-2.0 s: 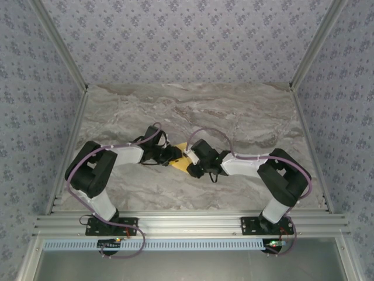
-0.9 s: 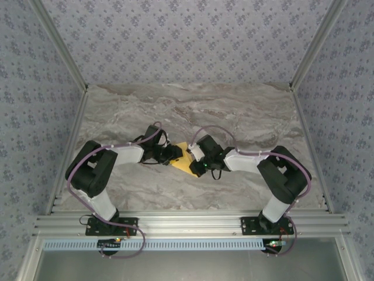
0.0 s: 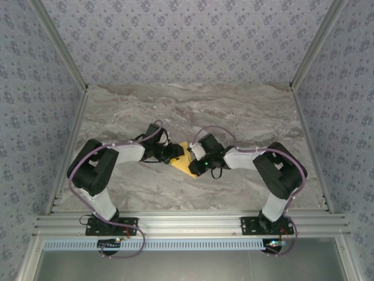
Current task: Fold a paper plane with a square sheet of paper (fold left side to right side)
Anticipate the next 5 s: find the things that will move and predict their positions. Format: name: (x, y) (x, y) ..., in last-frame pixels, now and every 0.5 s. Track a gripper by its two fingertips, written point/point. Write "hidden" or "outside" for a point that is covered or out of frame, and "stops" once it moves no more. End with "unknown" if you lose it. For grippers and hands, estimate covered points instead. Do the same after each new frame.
robot's right gripper: (190, 170)/(190, 170) (189, 170)/(190, 170) (188, 170)/(190, 169) (187, 163)/(191, 162) (188, 157)/(191, 156) (186, 160)/(188, 159) stops

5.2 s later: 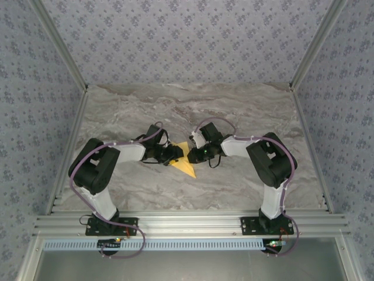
robot's left gripper: (178, 161)/(183, 157) (178, 161)/(183, 157) (178, 161)/(183, 157) (178, 161)/(183, 157) (178, 161)/(183, 157) (178, 161)/(183, 157) (178, 161)/(183, 157) (178, 153)/(182, 151) (181, 152)/(184, 150) (179, 155)/(182, 153) (179, 155)/(182, 154)
robot's right gripper: (188, 161)/(189, 161) (188, 160)/(189, 160) (188, 161)/(189, 161) (188, 161)/(189, 161) (188, 161)/(189, 160) (189, 161)/(190, 160) (189, 161)/(190, 161) (189, 161)/(190, 161) (188, 162)/(189, 161) (188, 161)/(189, 161) (189, 156)/(193, 154)

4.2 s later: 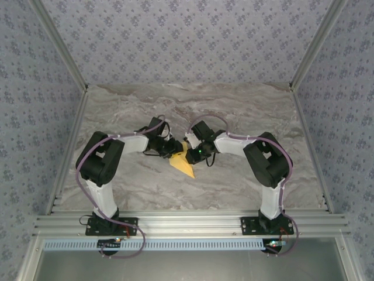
robot's right gripper: (188, 162)/(189, 161) (187, 161)/(189, 160) (186, 155)/(189, 154) (183, 170)/(186, 169) (186, 172)/(189, 171) (186, 174)/(189, 173) (186, 174)/(189, 174) (188, 176)/(190, 176) (189, 179)/(191, 178) (192, 182)/(193, 181) (196, 179)/(196, 179)

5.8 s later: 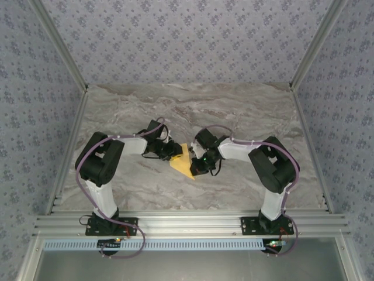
robot's left gripper: (179, 156)/(182, 154) (177, 153)/(179, 152) (185, 166)/(187, 166) (185, 168)/(187, 167) (181, 163)/(182, 163) (172, 153)/(174, 152) (177, 154)/(178, 154) (176, 151)/(177, 150) (173, 148)/(174, 147) (168, 142)/(170, 142) (180, 155)/(182, 155)

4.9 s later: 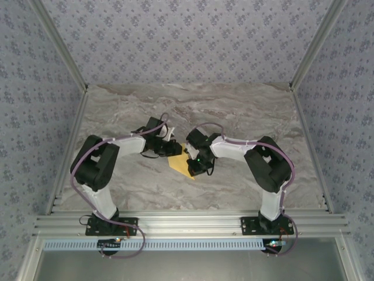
robot's left gripper: (181, 153)/(182, 153) (181, 154)/(182, 154) (182, 154)/(183, 154) (182, 154)/(183, 154) (181, 155)/(183, 155) (181, 155)/(183, 155) (180, 155)/(183, 155) (172, 144)/(178, 142) (170, 157)/(176, 154) (175, 154)/(180, 152) (179, 149)/(180, 148)
robot's right gripper: (193, 176)/(193, 176) (198, 176)/(198, 176) (186, 160)/(186, 160) (181, 163)/(181, 163) (182, 166)/(182, 166) (187, 172)/(187, 172) (196, 180)/(196, 180) (198, 163)/(206, 163) (192, 160)/(201, 159) (192, 160)/(200, 159) (195, 158)/(207, 158)

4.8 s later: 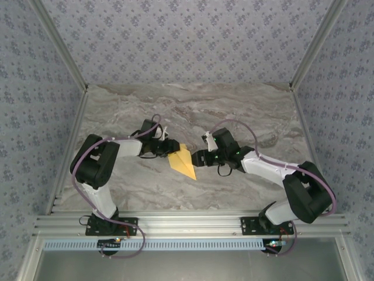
yellow paper sheet: (181, 160) (183, 147) (183, 128) (185, 128) (187, 130) (190, 134) (195, 151) (195, 161) stops
robot's left gripper: (177, 152)/(181, 150) (180, 137)/(180, 136) (179, 114)/(179, 114) (184, 115)/(185, 115) (184, 117)/(185, 117) (173, 124)/(180, 122) (134, 129)/(148, 126) (123, 135)/(139, 131) (143, 145)/(157, 140) (171, 153)/(181, 147) (184, 153)/(192, 148)
robot's right gripper: (192, 160)/(201, 159) (204, 148)/(215, 152) (198, 140)/(203, 139) (189, 138)/(191, 138) (191, 139)/(192, 139) (193, 140)/(194, 140) (196, 153)/(197, 153) (200, 160)/(201, 156) (189, 173)/(202, 159) (212, 152)/(228, 153) (215, 151)/(229, 155)

